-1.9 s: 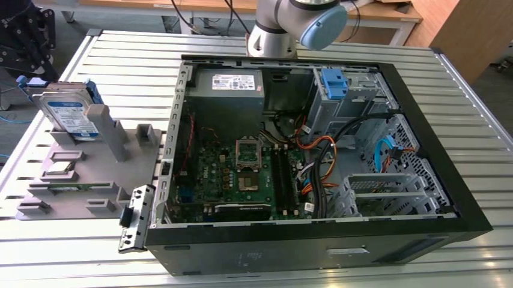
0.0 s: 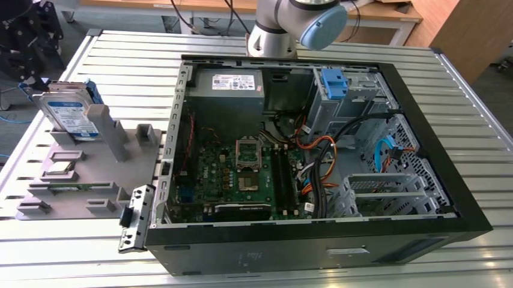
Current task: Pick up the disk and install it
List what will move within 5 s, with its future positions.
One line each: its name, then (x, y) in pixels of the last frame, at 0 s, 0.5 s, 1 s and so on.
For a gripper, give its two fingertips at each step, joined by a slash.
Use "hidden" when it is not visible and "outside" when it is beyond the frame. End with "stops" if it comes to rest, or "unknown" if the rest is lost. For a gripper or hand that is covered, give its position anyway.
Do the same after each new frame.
gripper: (61, 73)/(44, 94) (63, 77)/(47, 98) (66, 81)/(50, 102) (68, 85)/(53, 106) (69, 88)/(55, 108) (70, 90)/(56, 110) stops

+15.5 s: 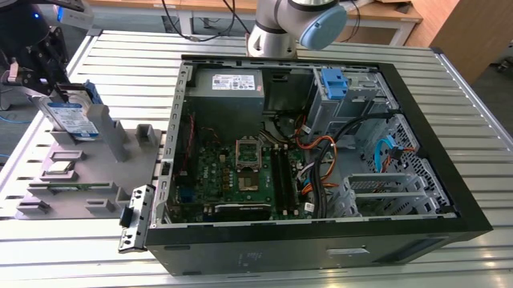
hard disk in blue caddy: (75, 115) (74, 114) (73, 112) (72, 111) (72, 111) (71, 110) (71, 108) (70, 107) stops
gripper: (68, 94)/(63, 105) (67, 91)/(61, 102) (65, 90)/(60, 101) (65, 90)/(60, 101) (65, 90)/(60, 100) (65, 88)/(59, 99) (63, 85)/(57, 96) (63, 85)/(57, 96) (62, 84)/(57, 95) stops

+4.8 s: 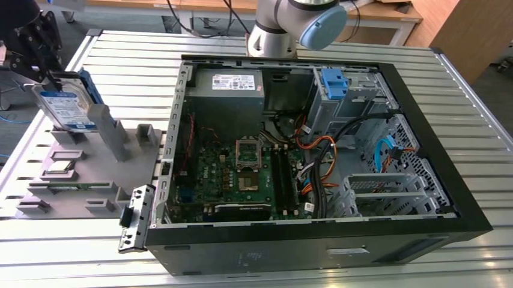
hard disk in blue caddy: (68, 105) (66, 103) (65, 100) (63, 97) (61, 95) (60, 91) (57, 87) (55, 82) (52, 78) stops
gripper: (61, 82)/(55, 93) (60, 80)/(54, 91) (58, 77)/(52, 88) (55, 73)/(49, 84) (54, 70)/(47, 81) (51, 66)/(45, 77) (48, 61)/(41, 72) (45, 56)/(38, 67) (42, 51)/(34, 62) stops

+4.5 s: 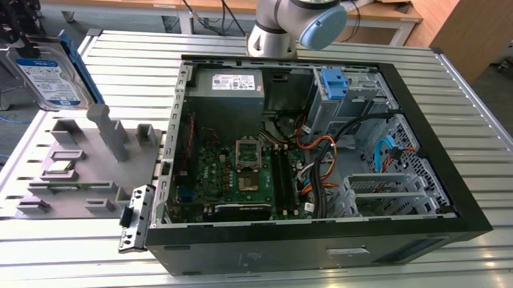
hard disk in blue caddy: (50, 76) (50, 75) (48, 73) (46, 70) (43, 63) (40, 57) (37, 50) (33, 42) (31, 35) (29, 29) (28, 28)
gripper: (41, 49)/(34, 60) (41, 49)/(33, 60) (39, 47)/(32, 58) (36, 41)/(28, 53) (32, 35)/(25, 47) (29, 28)/(21, 39) (24, 19)/(16, 30) (19, 10)/(11, 21) outside/(6, 11) outside/(3, 4) outside/(3, 4)

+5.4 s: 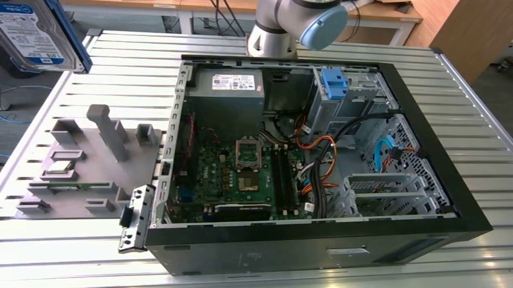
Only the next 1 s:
gripper: outside/(5, 4) outside/(12, 4) outside/(19, 5)

